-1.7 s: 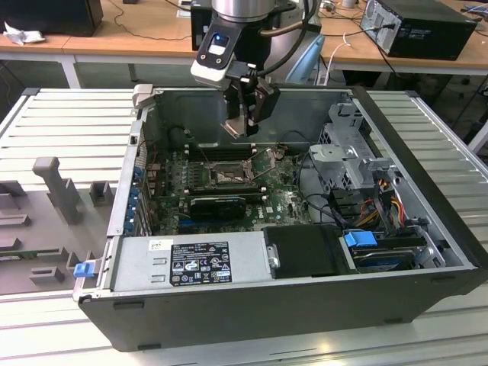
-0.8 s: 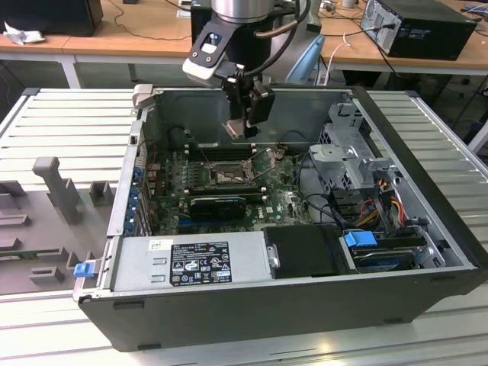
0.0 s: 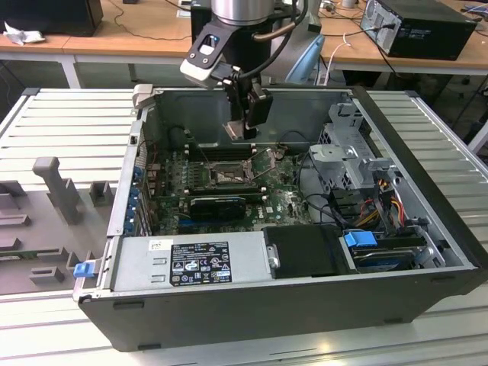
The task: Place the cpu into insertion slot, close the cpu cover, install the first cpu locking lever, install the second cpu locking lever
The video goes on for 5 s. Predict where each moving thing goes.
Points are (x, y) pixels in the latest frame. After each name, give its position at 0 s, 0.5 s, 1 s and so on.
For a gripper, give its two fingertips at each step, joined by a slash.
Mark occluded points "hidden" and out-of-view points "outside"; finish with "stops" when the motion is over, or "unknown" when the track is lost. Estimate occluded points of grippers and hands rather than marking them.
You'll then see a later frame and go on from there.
square silver CPU: (239, 129) (239, 131) (239, 133) (239, 135) (239, 137) (239, 139) (238, 141) (238, 143) stops
gripper: (248, 139)/(238, 123) (248, 141)/(238, 125) (247, 143)/(239, 127) (246, 146)/(240, 129) (246, 148)/(240, 131) (245, 150)/(240, 134) (245, 152)/(240, 136) (245, 154)/(240, 137) stops

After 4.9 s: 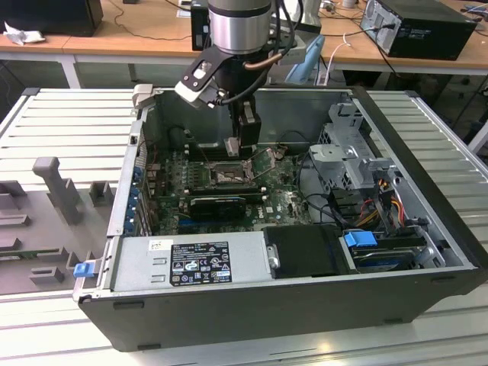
square silver CPU: (238, 146) (238, 147) (238, 147) (238, 149) (237, 150) (237, 152) (237, 154) (237, 156) (237, 158) stops
gripper: (245, 157)/(239, 140) (244, 157)/(239, 141) (244, 158)/(239, 142) (244, 159)/(239, 143) (244, 161)/(239, 145) (244, 163)/(239, 147) (244, 165)/(239, 148) (244, 166)/(239, 150) (243, 169)/(239, 152) (243, 172)/(239, 155) (242, 176)/(239, 159)

